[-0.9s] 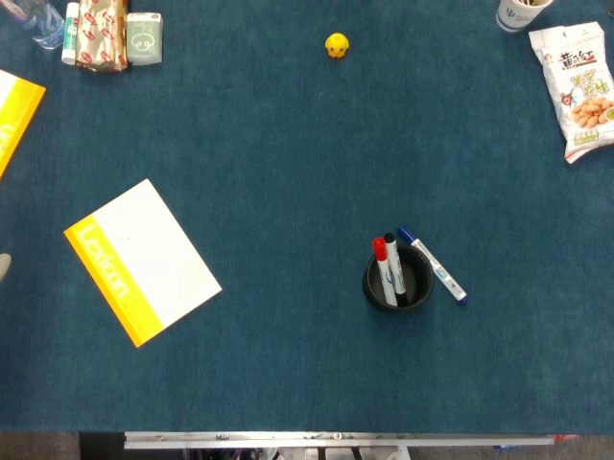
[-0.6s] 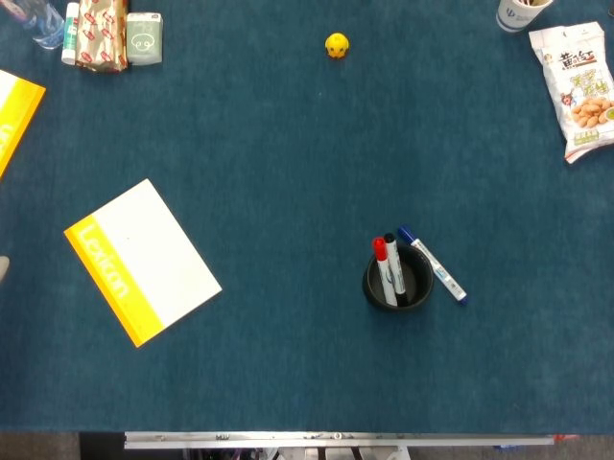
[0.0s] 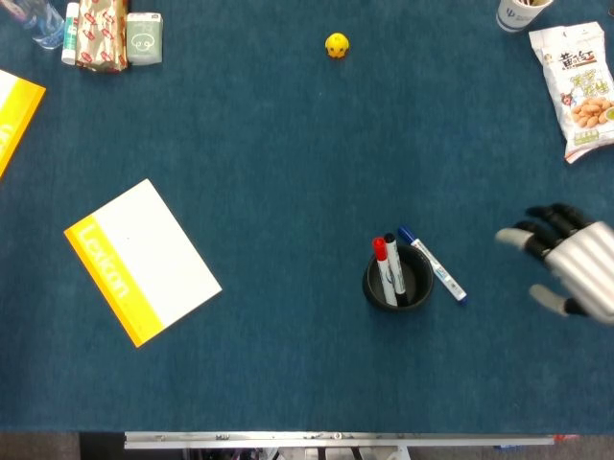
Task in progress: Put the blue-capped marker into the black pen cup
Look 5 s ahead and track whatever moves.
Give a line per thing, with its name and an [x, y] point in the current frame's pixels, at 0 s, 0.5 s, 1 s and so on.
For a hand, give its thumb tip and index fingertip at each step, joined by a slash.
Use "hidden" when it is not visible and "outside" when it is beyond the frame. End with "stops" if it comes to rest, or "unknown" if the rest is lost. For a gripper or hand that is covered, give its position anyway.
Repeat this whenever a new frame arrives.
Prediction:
blue-capped marker: [433, 264] [433, 264] [432, 264] [454, 247] [488, 214] [493, 210] [493, 210] [494, 207] [486, 204] [466, 207] [465, 209]
right robot hand: [532, 289]/[498, 236] [494, 319]/[452, 273] [480, 337]/[435, 297] [490, 318]/[448, 276] [503, 285]/[466, 239] [551, 230]/[524, 178] [534, 229]/[499, 174] [522, 225]/[486, 182] [508, 226]/[470, 189] [489, 232]/[451, 203] [483, 234]/[450, 212]

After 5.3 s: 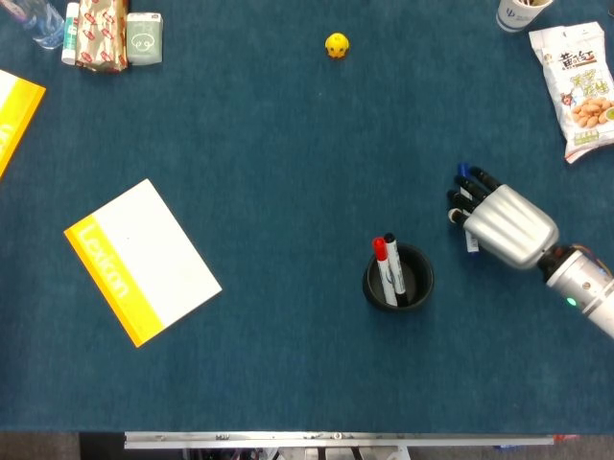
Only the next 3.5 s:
blue-capped marker: [468, 209] [488, 209] [491, 205] [470, 204] [422, 274] [403, 297] [397, 281] [396, 277]
right robot hand: [483, 235]/[452, 217] [483, 230]/[461, 217] [480, 223]/[467, 210] [465, 231]/[459, 213] [427, 299]/[418, 277] [409, 321]/[402, 300] [413, 308]/[382, 247] [500, 243]/[479, 194]

